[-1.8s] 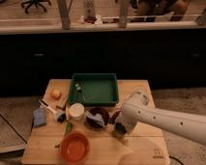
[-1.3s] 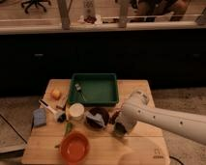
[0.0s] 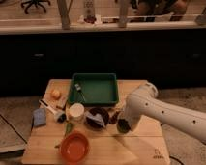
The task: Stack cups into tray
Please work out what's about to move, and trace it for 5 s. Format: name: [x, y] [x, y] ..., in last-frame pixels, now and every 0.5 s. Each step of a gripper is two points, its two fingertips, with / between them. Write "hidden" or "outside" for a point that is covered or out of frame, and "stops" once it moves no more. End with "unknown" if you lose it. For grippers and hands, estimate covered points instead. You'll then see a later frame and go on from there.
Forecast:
dark green translucent cup: [123, 126] [122, 124] [121, 121] [120, 118] [119, 115] [118, 112] [116, 110] [114, 109] [112, 107] [110, 106] [108, 105]
robot's right gripper: [125, 124]/[124, 123] [125, 122]/[124, 121] [125, 120]/[124, 119] [123, 117]/[121, 116] [121, 112]/[120, 112] [120, 109]/[118, 108] [118, 106]/[117, 105] [117, 103]/[116, 102] [116, 101]/[114, 100] [113, 100]/[112, 99] [110, 99]/[109, 98]

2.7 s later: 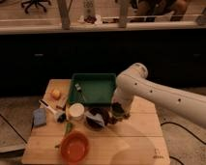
dark green translucent cup: [117, 111] [115, 109] [113, 108] [111, 107] [109, 105] [107, 104] [105, 103] [103, 102] [100, 100] [98, 99] [96, 98]
robot's right gripper: [119, 108]/[118, 107] [118, 105]/[116, 104] [117, 102]/[115, 101] [114, 100]/[113, 99] [112, 99]/[111, 99] [110, 99]/[108, 98] [107, 98]/[105, 98] [104, 98]/[103, 97] [101, 97]/[99, 97] [98, 97]/[97, 96] [97, 96]/[95, 95]

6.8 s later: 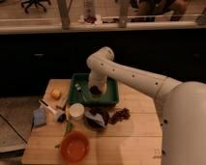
dark green translucent cup: [95, 93] [97, 92] [98, 90] [100, 90] [100, 91] stops
robot's right gripper: [96, 92]/[95, 91] [97, 89]/[96, 88] [99, 87]/[98, 87] [101, 89]/[100, 88] [106, 94]/[96, 87] [108, 96]/[93, 86] [109, 96]/[93, 86] [109, 96]/[94, 86] [109, 95]/[93, 84] stops

